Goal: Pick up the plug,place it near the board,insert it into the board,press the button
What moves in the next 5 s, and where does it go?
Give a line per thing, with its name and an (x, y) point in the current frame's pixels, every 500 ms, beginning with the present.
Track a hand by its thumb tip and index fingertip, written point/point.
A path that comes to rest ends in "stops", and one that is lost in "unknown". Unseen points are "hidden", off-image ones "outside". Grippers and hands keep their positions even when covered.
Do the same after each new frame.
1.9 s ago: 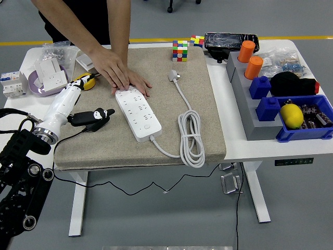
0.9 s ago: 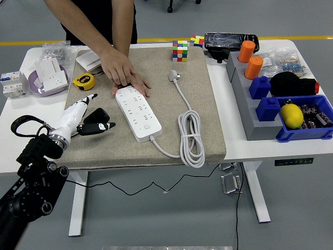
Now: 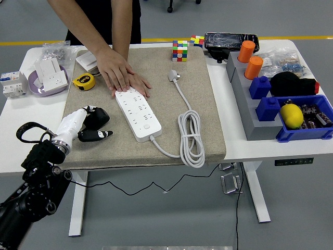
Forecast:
black power adapter plug: (96, 118) (96, 118) (96, 116) (99, 109) (118, 91) (134, 93) (130, 101) (125, 106) (122, 108) (120, 109) (121, 110)
white and black robot hand: (112, 133)/(97, 108) (107, 128)/(95, 108) (105, 124)/(92, 109) (107, 116)/(94, 104) (125, 100)/(114, 83) (141, 103)/(132, 84) (137, 110)/(128, 92) (131, 115)/(122, 98) (129, 116)/(119, 99) (128, 117)/(118, 101) (128, 118)/(119, 102)

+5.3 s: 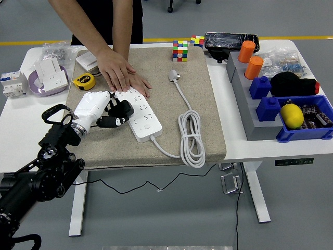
white and black robot hand: (128, 119)/(119, 103) (131, 118)/(122, 102) (131, 118)/(122, 102) (134, 123)/(125, 90) (130, 105)/(120, 83) (130, 91)/(120, 82) (149, 103)/(138, 93) (147, 107)/(135, 95) (144, 114)/(130, 97) (147, 124)/(132, 107) (153, 126)/(138, 108)

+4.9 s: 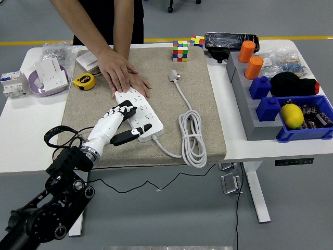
white and black robot hand: (151, 126)/(136, 108) (160, 127)/(146, 108) (162, 127)/(149, 107) (169, 129)/(158, 104) (165, 139)/(164, 114) (148, 141)/(156, 123) (144, 141)/(152, 125) (142, 141)/(149, 126) (142, 138)/(149, 123) (141, 129)/(148, 113) (126, 108)/(128, 87)

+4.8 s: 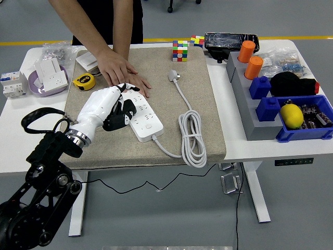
white and black robot hand: (132, 113)/(139, 90) (117, 101)/(111, 83) (111, 88)/(104, 76) (133, 107)/(134, 93) (142, 129)/(148, 109) (139, 137)/(147, 118) (141, 142)/(149, 124) (142, 142)/(149, 124) (141, 143)/(149, 125) (140, 145)/(149, 126) (141, 146)/(149, 126)

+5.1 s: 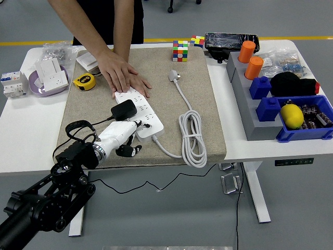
black power adapter plug: (124, 110) (123, 110) (123, 110) (123, 110) (123, 110) (123, 110) (124, 110) (124, 110) (123, 107) (107, 91) (98, 109)
white and black robot hand: (141, 146)/(149, 126) (142, 117)/(148, 96) (147, 102)/(146, 80) (149, 113)/(139, 80) (138, 119)/(130, 91) (135, 121)/(127, 99) (134, 119)/(126, 99) (132, 115)/(124, 99) (133, 110)/(125, 97) (116, 97)/(106, 80) (108, 115)/(97, 100)
human hand on the left: (138, 73)/(129, 89) (137, 73)/(128, 89) (137, 73)/(128, 89) (137, 73)/(128, 89) (137, 73)/(128, 89) (137, 73)/(128, 89) (137, 73)/(128, 90) (137, 73)/(128, 90) (137, 73)/(128, 90) (137, 73)/(128, 91) (133, 63)/(126, 79)

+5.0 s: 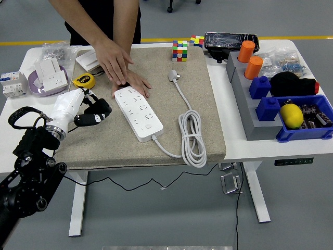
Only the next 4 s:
black power adapter plug: (98, 109) (98, 120) (95, 120) stops
white and black robot hand: (108, 115)/(97, 100) (106, 125)/(97, 110) (106, 122)/(96, 100) (104, 87)/(86, 69) (60, 61)/(70, 64) (48, 68)/(70, 75) (69, 75)/(85, 81) (66, 75)/(81, 80) (63, 74)/(78, 80)
human hand on the left: (133, 63)/(126, 79) (72, 6)/(75, 15) (74, 2)/(79, 10) (72, 8)/(78, 14) (86, 24)/(82, 27) (73, 43)/(69, 45) (68, 40)/(64, 42) stops
human hand on the right: (113, 97)/(145, 96) (113, 97)/(145, 96) (112, 97)/(145, 96) (111, 95)/(147, 97) (130, 32)/(135, 39) (146, 30)/(150, 31) (146, 42)/(152, 43) (145, 41)/(150, 42) (143, 41)/(149, 42)

